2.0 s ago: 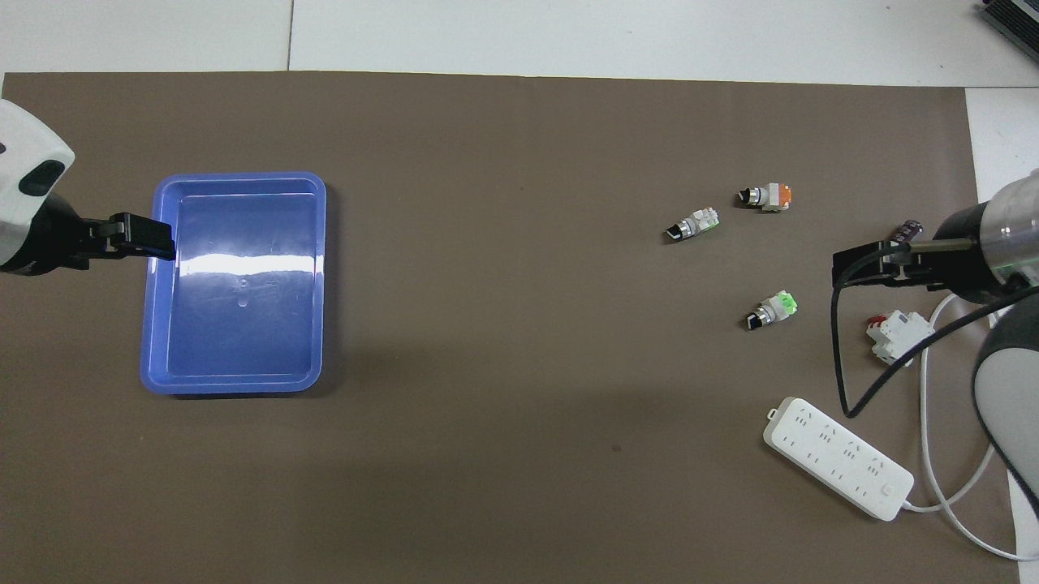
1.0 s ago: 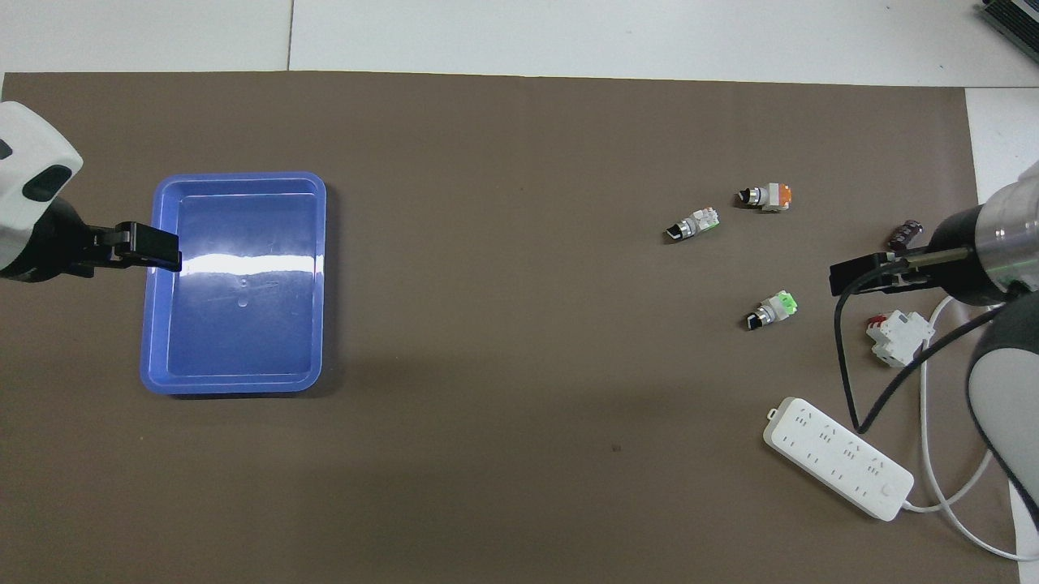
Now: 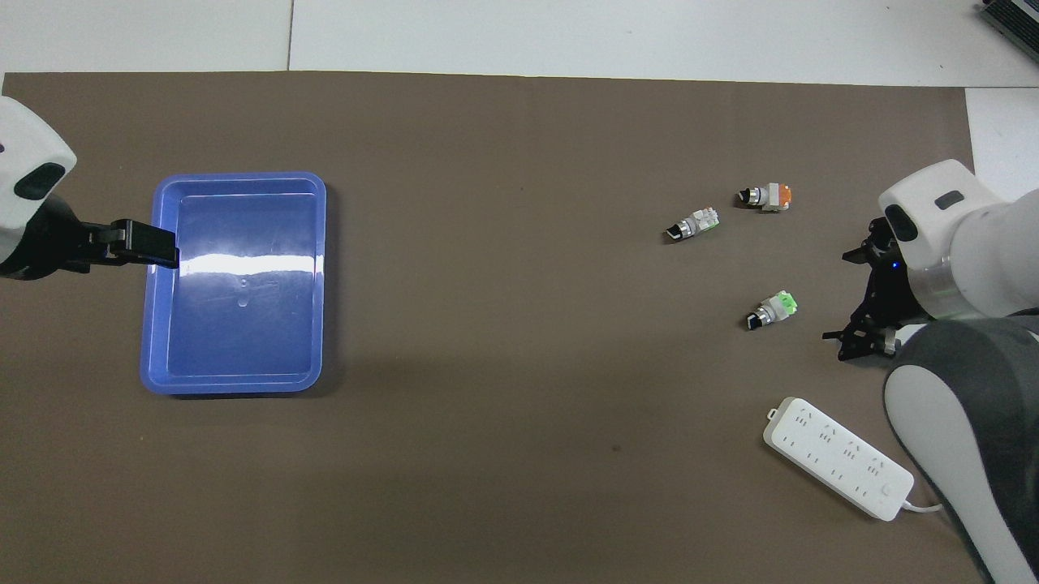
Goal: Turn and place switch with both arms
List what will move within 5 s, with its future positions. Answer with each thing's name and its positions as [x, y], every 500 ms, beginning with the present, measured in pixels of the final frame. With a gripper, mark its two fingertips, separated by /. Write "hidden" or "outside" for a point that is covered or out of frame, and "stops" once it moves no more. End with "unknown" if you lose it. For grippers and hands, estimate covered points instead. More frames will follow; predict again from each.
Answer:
green-backed rotary selector switch: [773, 310] [773, 310] [773, 310] [773, 310] [773, 310] [774, 308] [769, 303] [748, 292] [677, 283] [606, 273] [555, 278]
robot's left gripper: [170, 257]/[86, 262] [172, 259]/[88, 263] [177, 262]/[94, 266] [179, 263]/[96, 267] [179, 264]/[96, 269] [195, 268]/[119, 274] [219, 261]/[154, 271] [284, 254]/[234, 267] [370, 236]/[331, 259] [453, 236]/[418, 255] [495, 244]/[466, 254]
robot's right gripper: [856, 261]/[835, 334] [800, 271]/[819, 334] [784, 272]/[809, 322] [774, 275]/[798, 323] [763, 285]/[784, 330] [769, 293]/[779, 317] [769, 294]/[779, 317] [750, 278]/[758, 303] [673, 268]/[679, 296] [609, 254]/[612, 287] [550, 260]/[551, 294]

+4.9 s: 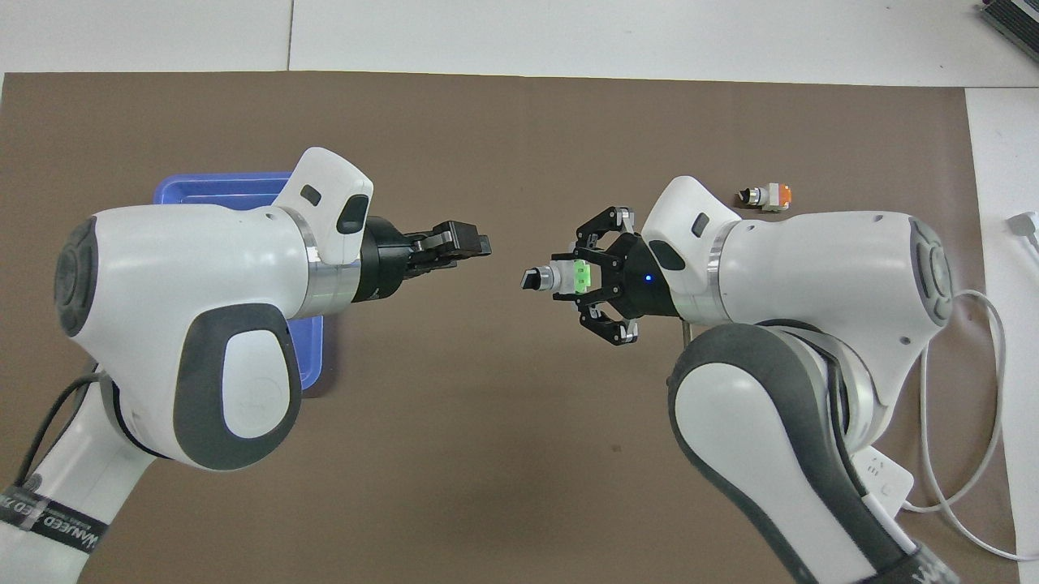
robot's left gripper: [486, 242]/[454, 254] [508, 262]/[484, 266] [508, 269]/[487, 269] [492, 262]/[473, 258] [503, 278]/[483, 270] [512, 286]/[494, 272] [514, 294]/[497, 277] [514, 300]/[498, 283] [517, 301]/[503, 286] [512, 291]/[507, 286] [517, 288]/[512, 284]
robot's right gripper: [561, 257]/[562, 291] [544, 261]/[545, 295] stops

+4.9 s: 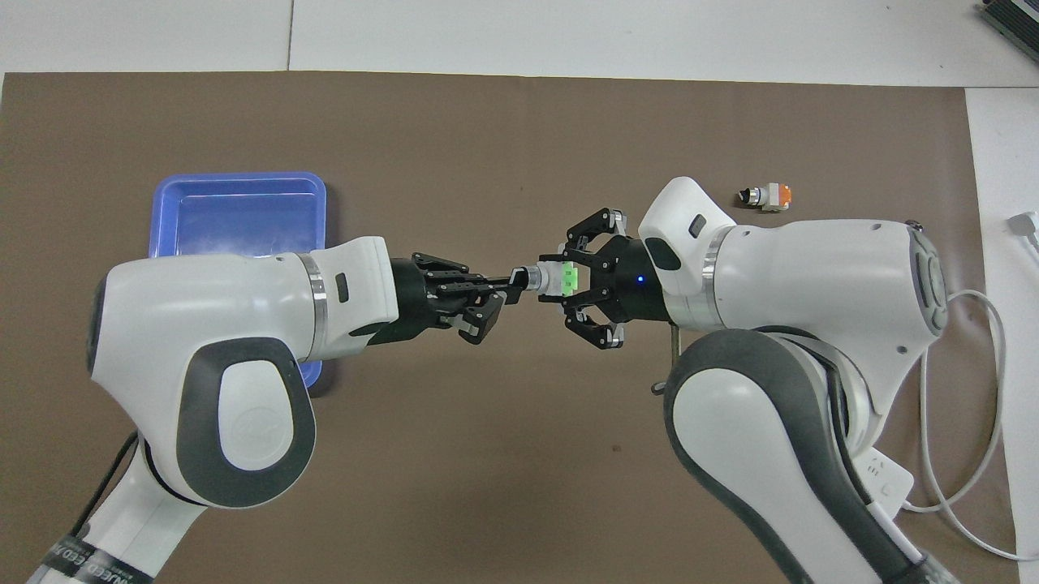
green-backed rotary selector switch: [545, 277] [548, 274] [550, 272] [554, 269] [554, 269] [552, 269] [551, 268] [549, 266] [544, 259] [518, 250] [450, 247]
robot's left gripper: [516, 288]/[511, 284] [519, 285]/[514, 282] [525, 280]/[519, 281] [532, 274]/[527, 278] [533, 271]/[530, 278] [532, 270]/[529, 277] [530, 263]/[529, 271] [529, 262]/[528, 270] [523, 251]/[522, 260] [502, 246]/[499, 253] [421, 231]/[416, 237]
robot's right gripper: [548, 259]/[548, 293] [550, 256]/[549, 290] [552, 252]/[550, 287] [555, 249]/[554, 284] [556, 250]/[554, 285] [555, 251]/[553, 286] [554, 249]/[552, 283] [553, 248]/[551, 283] [549, 239]/[546, 302] [542, 235]/[539, 314] [548, 237]/[545, 314]

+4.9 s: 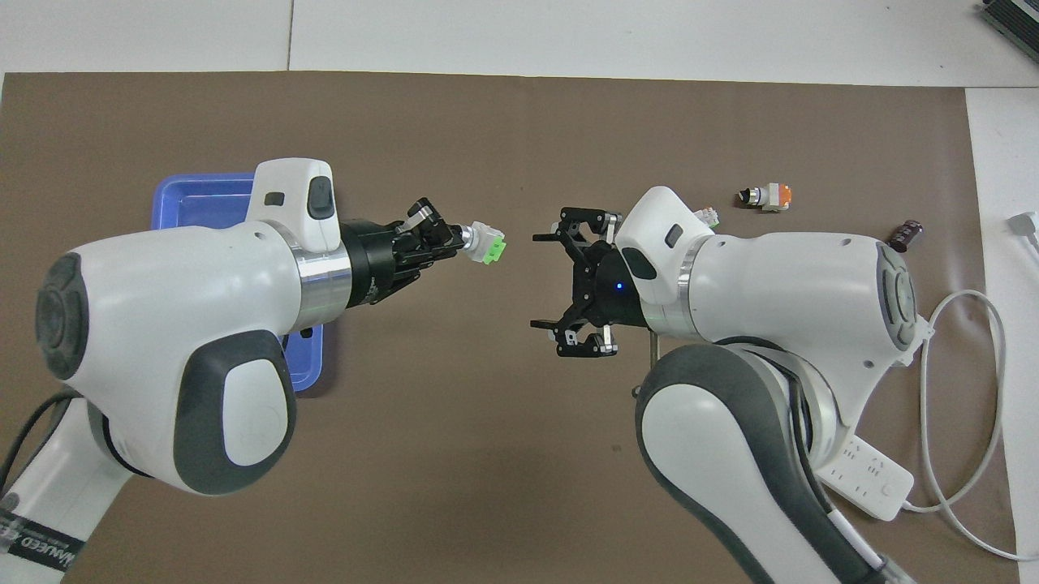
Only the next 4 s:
green-backed rotary selector switch: [477, 242] [373, 261] [269, 281] [209, 299] [251, 308] stops
robot's left gripper: [456, 237]/[452, 242] [289, 219]/[284, 223] [176, 263]/[170, 265] [171, 290]/[155, 292] [156, 262]/[91, 264] [109, 287]/[26, 284] [165, 298]/[70, 298] [149, 303]/[49, 301] [147, 288]/[52, 286]
robot's right gripper: [542, 239]/[539, 317] [600, 204]/[591, 281] [710, 144]/[673, 216] [803, 105]/[731, 153] [861, 134]/[782, 149] [905, 199]/[819, 199] [921, 255]/[832, 249] [932, 261]/[844, 252] [928, 266]/[841, 258]

